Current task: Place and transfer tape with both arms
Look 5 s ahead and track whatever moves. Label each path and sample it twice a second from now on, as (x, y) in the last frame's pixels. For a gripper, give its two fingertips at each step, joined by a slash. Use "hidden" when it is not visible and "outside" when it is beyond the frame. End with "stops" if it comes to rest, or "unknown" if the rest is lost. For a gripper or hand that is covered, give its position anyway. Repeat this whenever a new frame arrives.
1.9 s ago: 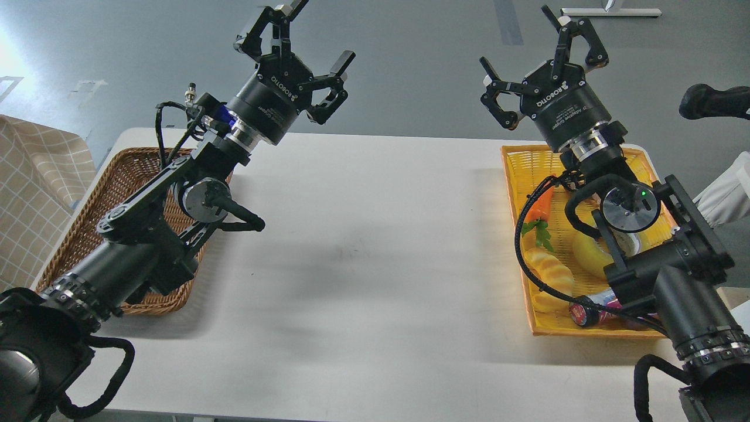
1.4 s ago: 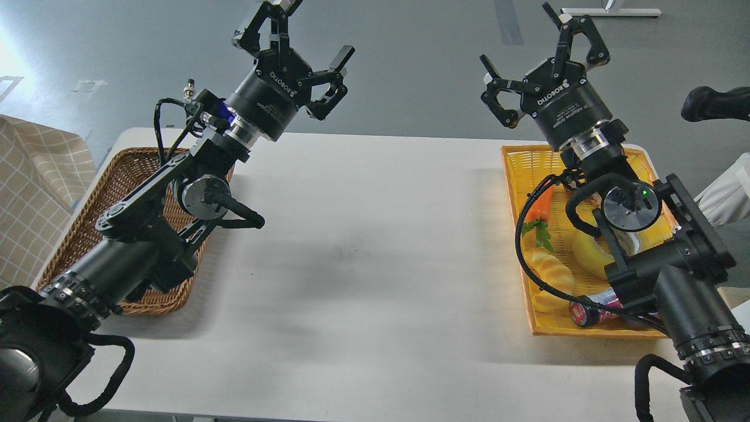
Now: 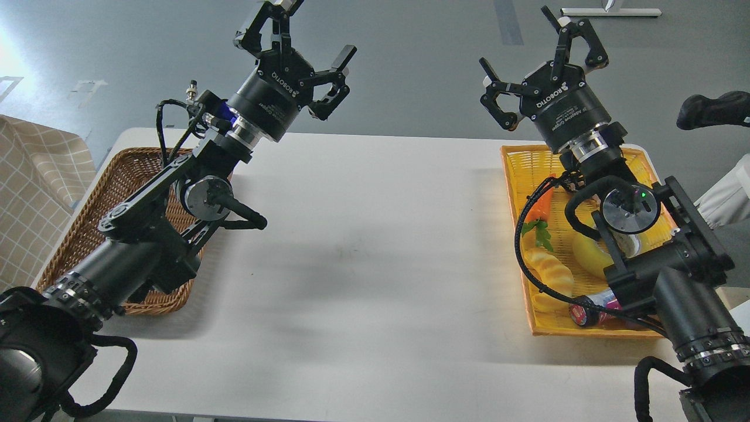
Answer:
robot's right gripper: (545, 9)/(487, 55) (547, 5)/(488, 52) (549, 6)/(490, 52) (556, 10)/(502, 61) (543, 38)/(526, 92) (576, 78)/(598, 110) (621, 149)/(663, 168) (626, 190)/(674, 199) (629, 218)/(677, 223) (615, 224)/(658, 229) (615, 239)/(649, 243)

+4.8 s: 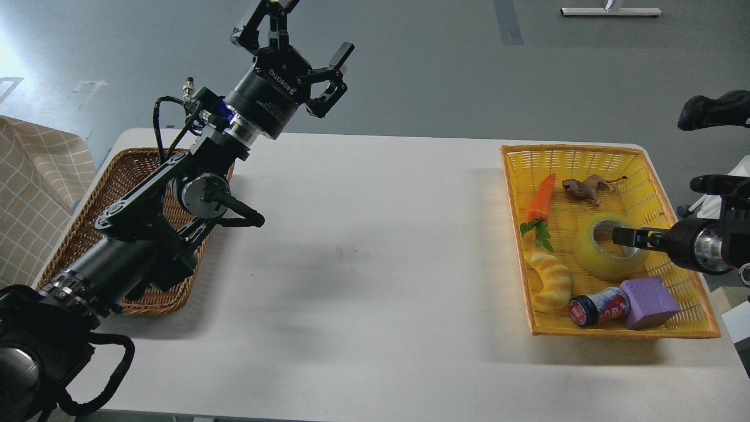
yellow tape roll: (609, 245) (609, 245) (610, 240) (594, 195) (527, 162) (449, 178) (377, 209) (386, 223) (396, 230) (399, 233) (400, 236)
robot's right gripper: (615, 235)/(652, 239) (613, 245)/(640, 249) (635, 248)/(635, 248) (618, 197)/(618, 197) (555, 149)/(555, 149) (448, 167)/(448, 167) (394, 201)/(394, 201) (400, 216)/(400, 216) (414, 222)/(414, 222) (411, 226)/(419, 222) (408, 229)/(425, 222)

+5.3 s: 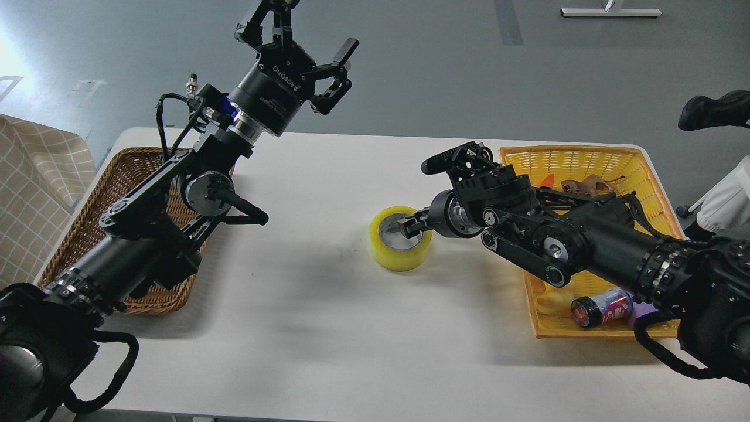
robot's left gripper: outside/(350, 37) outside/(350, 40) outside/(347, 38) outside/(349, 40) outside/(348, 48) outside/(346, 45) outside/(346, 43) (349, 6)/(373, 61) (431, 60)/(410, 91) (421, 113)/(385, 125) (414, 131)/(376, 134)
robot's right gripper: (397, 228)/(434, 213) (379, 200)/(419, 186) (412, 155)/(454, 146) (473, 95)/(501, 122) outside/(572, 34) outside/(567, 29) outside/(526, 39) (610, 6)/(540, 57) (622, 21)/(553, 69) (634, 20)/(563, 67) (635, 20)/(563, 67)

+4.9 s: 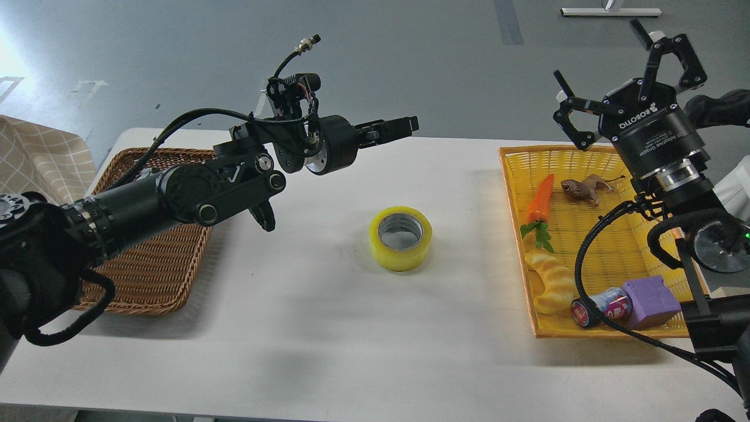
yellow tape roll: (401, 238) (401, 238) (401, 238) (401, 238) (401, 238) (401, 238) (406, 235) (401, 228) (368, 186) (281, 152) (203, 148)
robot's left gripper: (414, 123)/(377, 130) (401, 190)/(365, 176) (403, 201)/(368, 185) (417, 208)/(384, 191) (413, 210)/(381, 194) (406, 222)/(388, 212) (391, 219)/(391, 219) (384, 215)/(384, 215) (360, 167)/(360, 167) (270, 125)/(270, 125) (178, 119)/(178, 119)
robot's right gripper: (634, 20)/(563, 67) (635, 19)/(564, 66) (632, 21)/(561, 67) (632, 21)/(561, 67) (630, 21)/(559, 66) (631, 22)/(559, 67) (631, 22)/(560, 67) (631, 22)/(560, 67) (631, 21)/(559, 66) (627, 24)/(556, 69) (622, 31)/(553, 76)

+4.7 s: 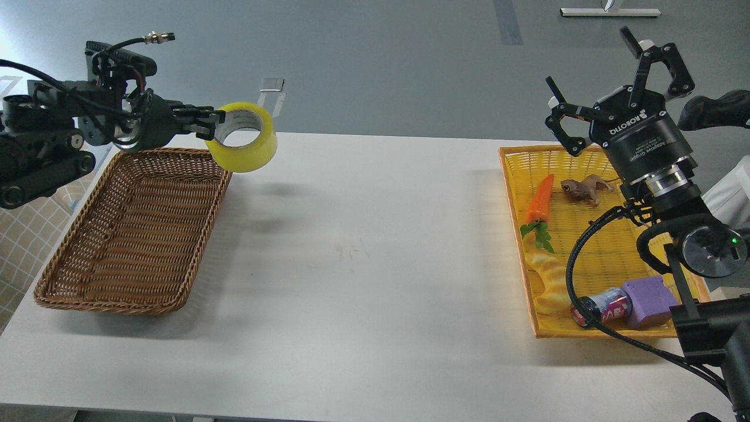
yellow tape roll: (241, 137) (175, 156) (157, 184) (148, 213) (150, 224) stops
robot's left gripper: (226, 116)/(226, 116) (153, 132)/(153, 132) (121, 165)/(121, 165) (120, 198)/(120, 198) (121, 208)/(121, 208) (135, 208)/(103, 203) (136, 185)/(95, 184) outside/(121, 5) outside outside/(335, 25) (299, 4)/(335, 59)
robot's right gripper: (625, 28)/(555, 73) (619, 32)/(550, 76) (617, 39)/(549, 82) (616, 41)/(549, 84) (616, 43)/(549, 86) (617, 44)/(550, 87) (617, 44)/(550, 87) (621, 41)/(553, 85) outside/(576, 50) outside/(565, 35) (558, 1)/(501, 49)

